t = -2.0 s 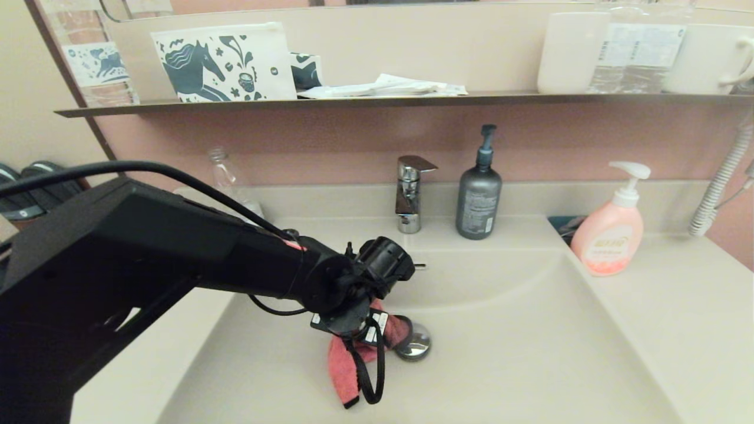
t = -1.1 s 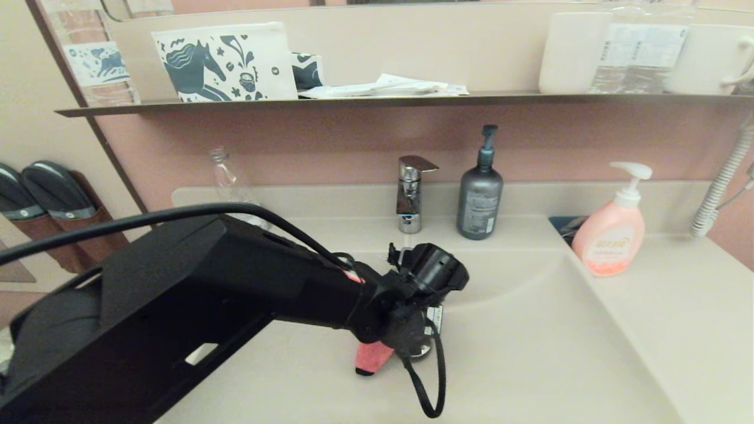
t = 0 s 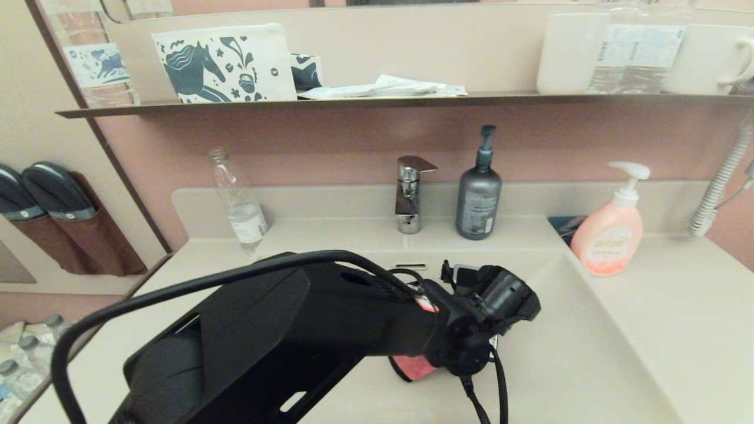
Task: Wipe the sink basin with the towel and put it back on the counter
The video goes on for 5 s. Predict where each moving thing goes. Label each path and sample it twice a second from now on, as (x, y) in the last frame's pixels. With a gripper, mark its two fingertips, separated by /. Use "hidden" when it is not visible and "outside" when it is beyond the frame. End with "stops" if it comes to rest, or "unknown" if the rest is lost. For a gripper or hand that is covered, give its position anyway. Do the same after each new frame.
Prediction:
pink towel with black trim: (436, 347) (445, 369) (426, 392) (395, 392) (368, 368) (351, 334) (365, 327) (379, 330) (385, 355) (389, 385) (381, 386)
robot's left gripper: (459, 335)/(462, 336) (459, 370)/(462, 371) (432, 401)/(435, 402) (381, 398)/(384, 399) (352, 355)/(355, 356) (357, 327)/(359, 328) (391, 326)/(393, 327) (415, 334)/(417, 334) (435, 365)/(438, 366) (422, 381)/(425, 382) (374, 395)/(377, 396)

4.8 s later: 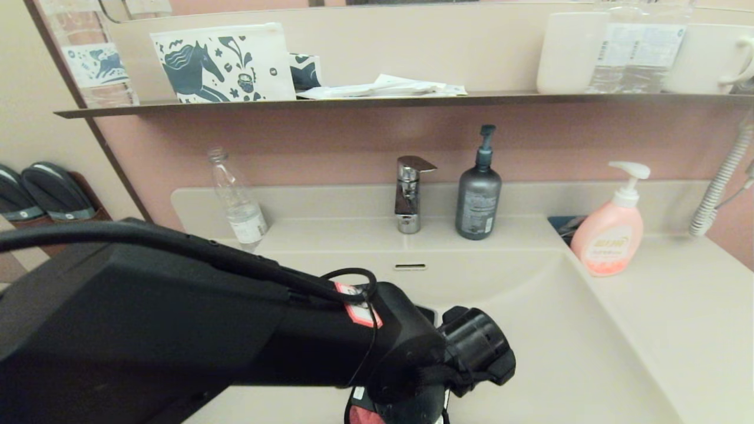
pink towel with black trim: (391, 403) (365, 362) (346, 331) (345, 324) (352, 322) (367, 324) (391, 329) (420, 336) (444, 354) (444, 385) (389, 379)
robot's left gripper: (397, 394)/(400, 395) (354, 363)/(357, 364) (337, 313)/(340, 314) (338, 312)/(340, 313) (352, 314)/(354, 314) (369, 318)/(371, 319) (404, 327)/(406, 328) (437, 330)/(439, 331) (458, 342)/(461, 342) (442, 385)/(445, 386) (383, 380)/(386, 382)

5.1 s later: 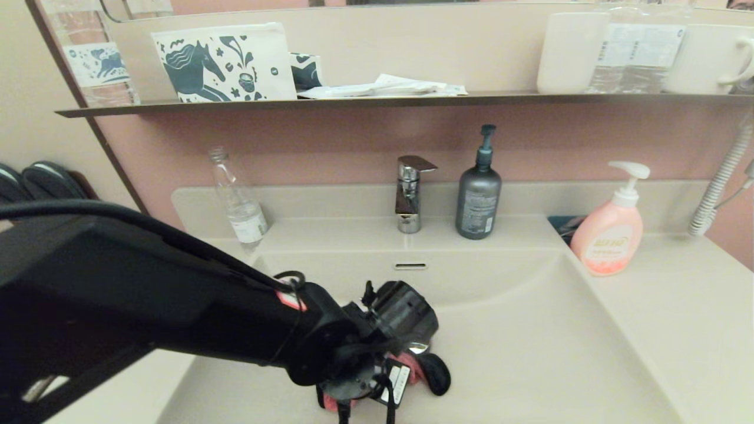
pink towel with black trim: (381, 377) (365, 322) (394, 327) (426, 336) (453, 341) (451, 323) (448, 305) (446, 299) (438, 295) (426, 293) (414, 292)
robot's left gripper: (374, 373)/(377, 375) (358, 291)/(361, 292) (383, 295)/(386, 296) (433, 312)/(437, 313) (466, 300)/(470, 300) (455, 268)/(458, 269) (445, 263)/(448, 263) (444, 260)/(447, 261) (429, 261)/(432, 262) (414, 254)/(417, 254) (401, 249)/(404, 249)

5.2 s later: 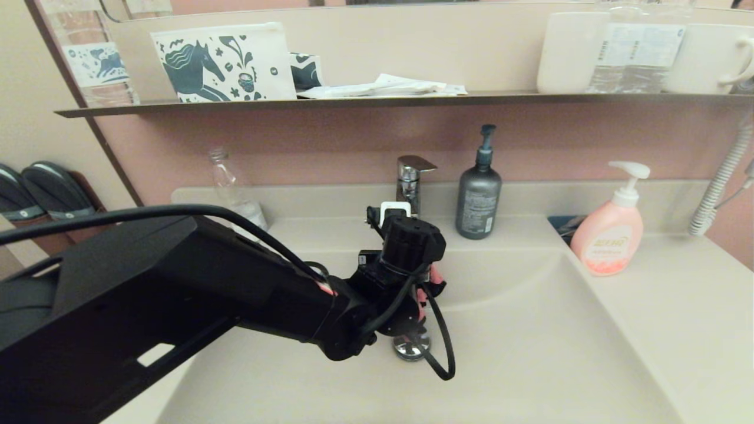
pink towel with black trim: (409, 292) (399, 292) (385, 291) (367, 290) (344, 290) (323, 290) (326, 291) (340, 291) (334, 281) (301, 258) (261, 267)
robot's left gripper: (396, 249)/(398, 249) (385, 252)/(388, 252) (369, 255)/(372, 255) (344, 258)/(347, 258) (320, 262)/(322, 262) (293, 260)/(295, 260) (308, 264)/(310, 264) (338, 261)/(341, 261) (316, 249)/(318, 249) (288, 226)/(291, 227) (239, 239)/(242, 240)

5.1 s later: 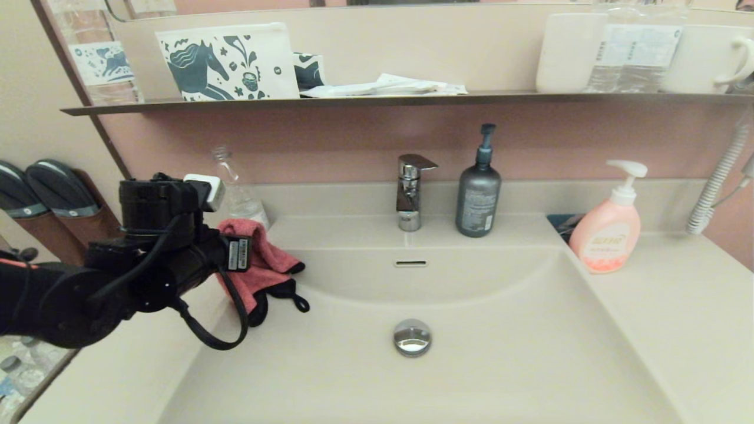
pink towel with black trim: (254, 269) (236, 247) (254, 237) (276, 246) (292, 242) (304, 240) (309, 245) (310, 241) (312, 236) (320, 238) (341, 243)
robot's left gripper: (232, 239)/(235, 240) (216, 210)/(219, 211) (243, 203)/(246, 204) (271, 218)/(273, 218) (289, 211)/(291, 211) (304, 213)/(307, 213) (315, 224)/(317, 224) (314, 220)/(316, 220) (307, 220)/(310, 220) (324, 229)/(327, 229) (344, 232)/(346, 232)

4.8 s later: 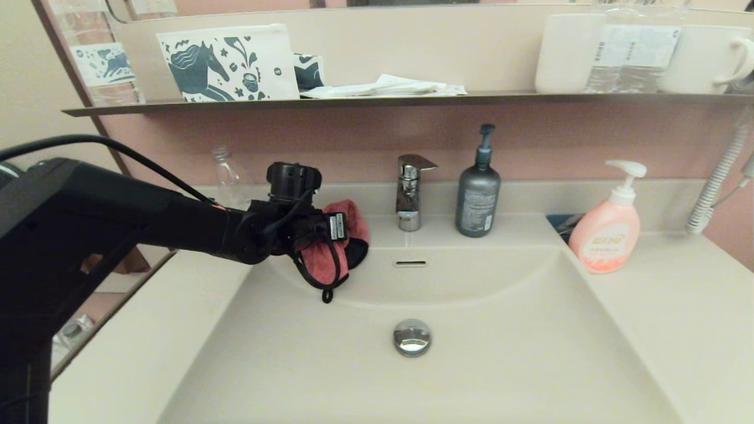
pink towel with black trim: (332, 243) (353, 243) (364, 242) (373, 241) (372, 240) (342, 240) (322, 240) (332, 244) (367, 248) (385, 247) (384, 244)
robot's left gripper: (337, 232)/(339, 232) (358, 229)/(360, 229) (376, 225)/(378, 225) (384, 221)/(386, 221) (369, 226)/(371, 225) (331, 230)/(333, 229) (305, 229)/(307, 229) (337, 224)/(339, 225) (377, 226)/(380, 226) (393, 220)/(395, 221) (381, 218)/(383, 218)

